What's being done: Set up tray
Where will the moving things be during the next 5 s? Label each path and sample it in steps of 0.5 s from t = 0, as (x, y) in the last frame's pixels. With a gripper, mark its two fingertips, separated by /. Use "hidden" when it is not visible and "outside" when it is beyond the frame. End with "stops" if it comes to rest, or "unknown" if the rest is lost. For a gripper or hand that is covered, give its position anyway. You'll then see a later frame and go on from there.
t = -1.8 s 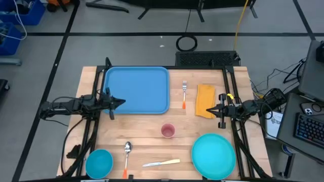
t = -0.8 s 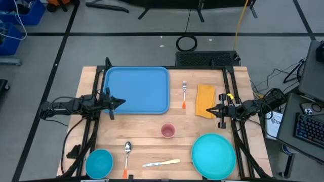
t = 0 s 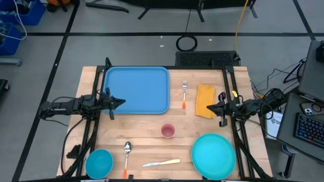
teal plate: (214, 156) (214, 156) (214, 156) (214, 156) (214, 156) (214, 156) (214, 156) (214, 156) (210, 156) (207, 156) (203, 155)
robot's left gripper: (126, 100)/(126, 101) (125, 99)/(126, 100) (126, 101)/(126, 101) (124, 96)/(124, 97) (124, 97)/(124, 98) (124, 96)/(124, 97) (124, 95)/(124, 95) stops
robot's right gripper: (207, 107)/(207, 107) (206, 106)/(206, 106) (200, 109)/(200, 109) (197, 119)/(197, 119) (208, 132)/(208, 132) (213, 135)/(213, 132) (212, 138)/(213, 134) (213, 138)/(214, 134) (212, 137)/(213, 136) (211, 137)/(211, 137) (206, 137)/(206, 137)

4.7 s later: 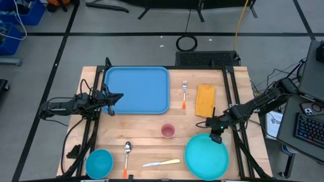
teal plate: (207, 157) (201, 154) (192, 146) (184, 134) (178, 123) (164, 112) (153, 104) (150, 96) (150, 87) (147, 79) (145, 80)
robot's left gripper: (124, 94)/(124, 95) (124, 94)/(124, 94) (123, 94)/(124, 94) (123, 94)/(124, 94) (123, 93)/(123, 93) (121, 91)/(121, 92) (119, 93)/(119, 93) (119, 92)/(119, 93) (120, 89)/(120, 90) (124, 87)/(125, 93) (125, 86)/(128, 92)
robot's right gripper: (210, 137)/(210, 137) (202, 133)/(202, 133) (195, 124)/(195, 124) (190, 112)/(190, 112) (185, 102)/(185, 102) (173, 92)/(173, 92) (163, 86)/(163, 86) (162, 78)/(162, 78) (163, 69)/(163, 69) (163, 63)/(163, 63) (160, 65)/(160, 65)

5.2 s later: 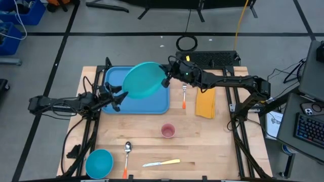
teal plate: (144, 80) (143, 79) (143, 81) (144, 86) (143, 91) (140, 93) (139, 90) stops
robot's left gripper: (126, 86)/(128, 92) (125, 85)/(125, 86) (125, 85)/(125, 86) (126, 88)/(127, 88) (126, 91)/(126, 91) (125, 94)/(125, 94) (124, 93)/(124, 93) stops
robot's right gripper: (159, 66)/(159, 66) (160, 66)/(160, 66) (157, 75)/(159, 71) (158, 78)/(160, 71) (161, 80)/(162, 74) (167, 77)/(168, 71) (167, 78)/(168, 72) (167, 79)/(169, 73) (168, 80)/(170, 74) (170, 82)/(171, 77) (170, 83)/(171, 78)

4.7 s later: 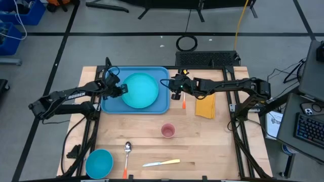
robot's left gripper: (122, 93)/(122, 93) (121, 94)/(122, 94) (122, 94)/(123, 93) (121, 94)/(124, 93) (122, 93)/(124, 93) (122, 91)/(123, 91) (122, 87)/(123, 88) (124, 101)/(123, 104) (132, 119)/(131, 122) (129, 124)/(128, 127) (120, 141)/(120, 145)
robot's right gripper: (170, 83)/(171, 77) (170, 83)/(171, 78) (170, 83)/(171, 78) (170, 83)/(171, 78) (170, 83)/(171, 78) (170, 83)/(172, 78) (169, 84)/(171, 79) (167, 97)/(168, 91) (168, 102)/(168, 97) (170, 104)/(170, 99) (170, 104)/(170, 99)

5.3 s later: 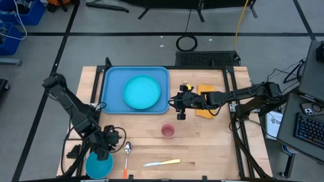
robot's left gripper: (115, 147)/(115, 150) (109, 151)/(109, 155) (108, 151)/(107, 155) (107, 151)/(107, 155) (107, 151)/(107, 154) (109, 151)/(108, 154) (109, 153)/(109, 156) (110, 153)/(109, 156) (110, 153)/(109, 157) (108, 154)/(108, 157) (108, 157)/(108, 157)

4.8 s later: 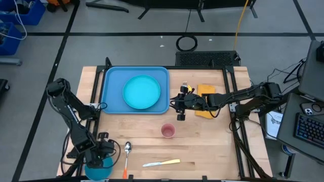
teal bowl: (98, 166) (95, 165) (94, 164) (95, 164) (96, 165) (103, 168) (111, 159) (121, 142) (127, 122) (132, 105) (135, 93)
robot's left gripper: (108, 155)/(108, 155) (108, 155)/(108, 155) (110, 150)/(110, 155) (107, 150)/(107, 158) (110, 150)/(109, 158) (109, 153)/(108, 156) (112, 148)/(112, 149) (118, 129)/(119, 129) (121, 110)/(121, 110) (127, 96)/(127, 96) (129, 83)/(129, 83)

